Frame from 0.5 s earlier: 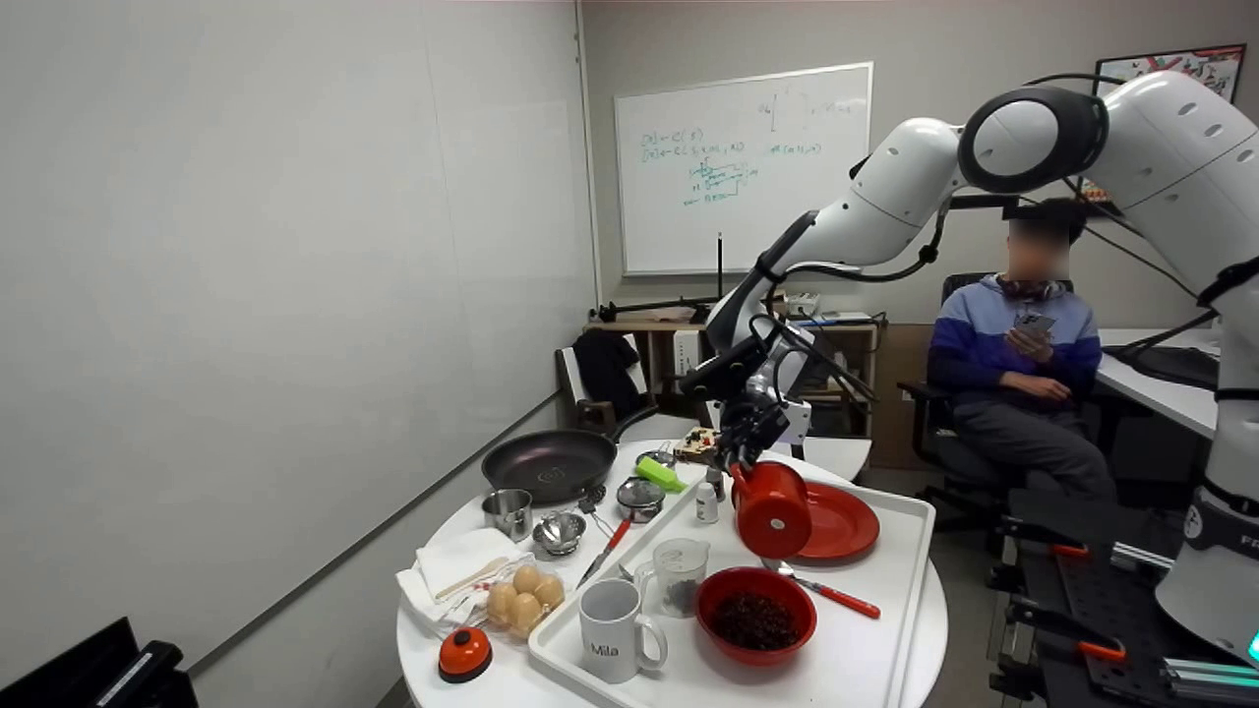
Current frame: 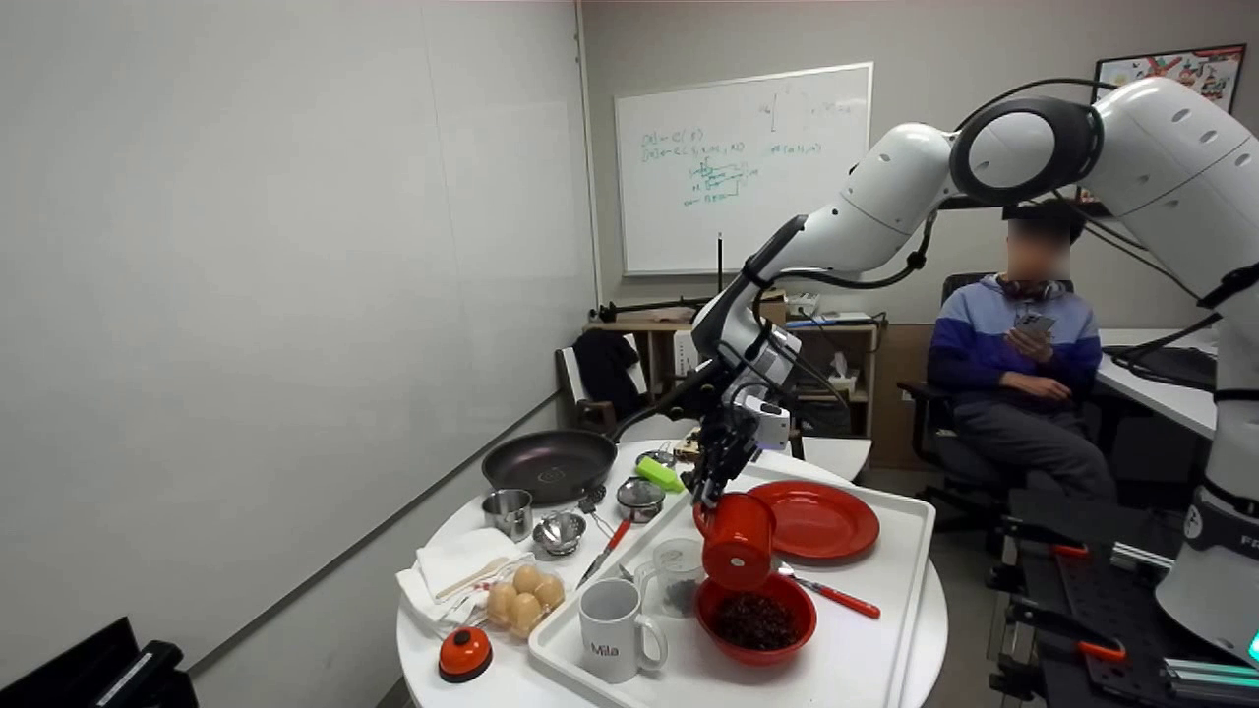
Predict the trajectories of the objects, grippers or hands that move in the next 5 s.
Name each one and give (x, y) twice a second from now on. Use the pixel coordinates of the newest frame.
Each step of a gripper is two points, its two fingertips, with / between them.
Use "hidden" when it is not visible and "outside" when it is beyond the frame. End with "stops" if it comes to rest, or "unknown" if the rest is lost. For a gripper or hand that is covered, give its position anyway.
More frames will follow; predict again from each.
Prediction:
red mug: (736, 541) (749, 526) (762, 511) (762, 520) (754, 544) (745, 568) (741, 587) (734, 576) (723, 549) (732, 525) (734, 515)
gripper: (712, 509)/(704, 513) (727, 495)/(718, 500) (743, 469)/(734, 475) (743, 467)/(734, 473) (735, 476)/(726, 482) (718, 534)/(710, 539) (715, 573)/(708, 575) (711, 565)/(704, 565) (695, 540)/(689, 537) (699, 520)/(696, 515) (705, 508)/(704, 503)

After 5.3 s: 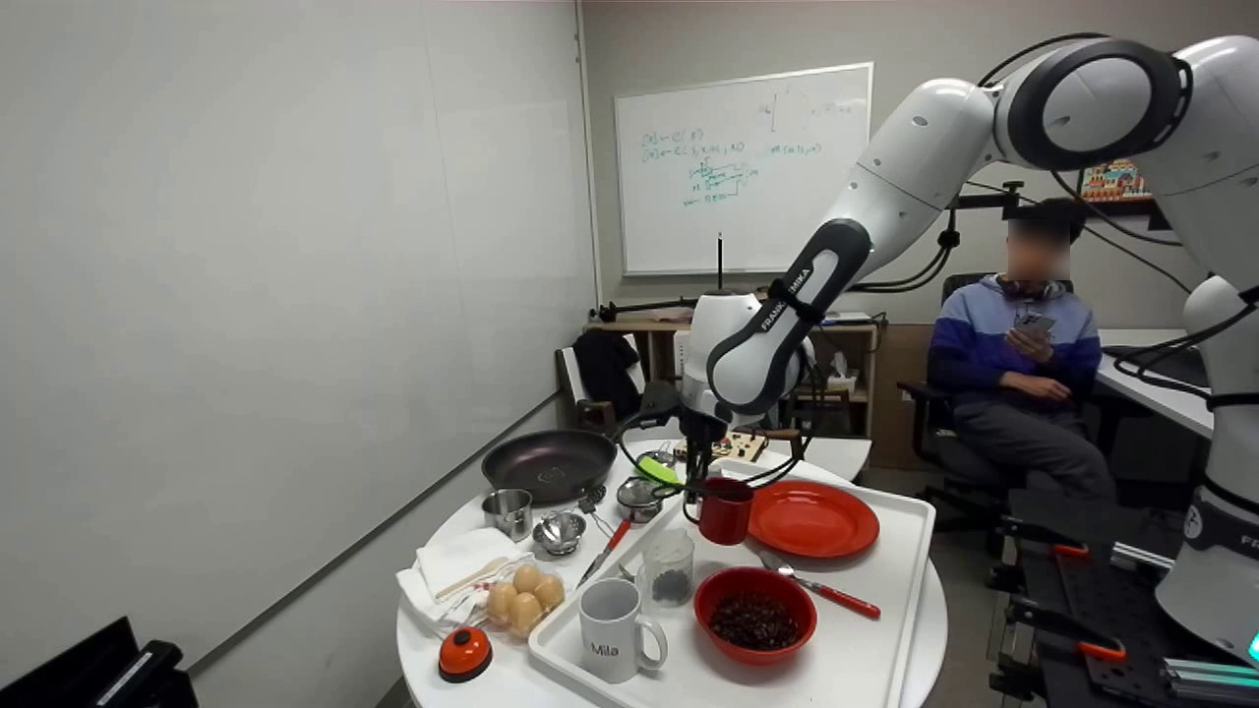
red mug: (722, 511) (719, 516) (717, 520) (705, 527) stops
gripper: (690, 501)/(689, 497) (684, 480)/(686, 476) (689, 503)/(691, 498) (668, 522)/(669, 517) (669, 524)/(670, 512) (669, 534)/(670, 504) (666, 515)/(666, 485) (688, 494)/(683, 466) (715, 464)/(706, 434) (784, 452)/(778, 422) (787, 451)/(781, 421)

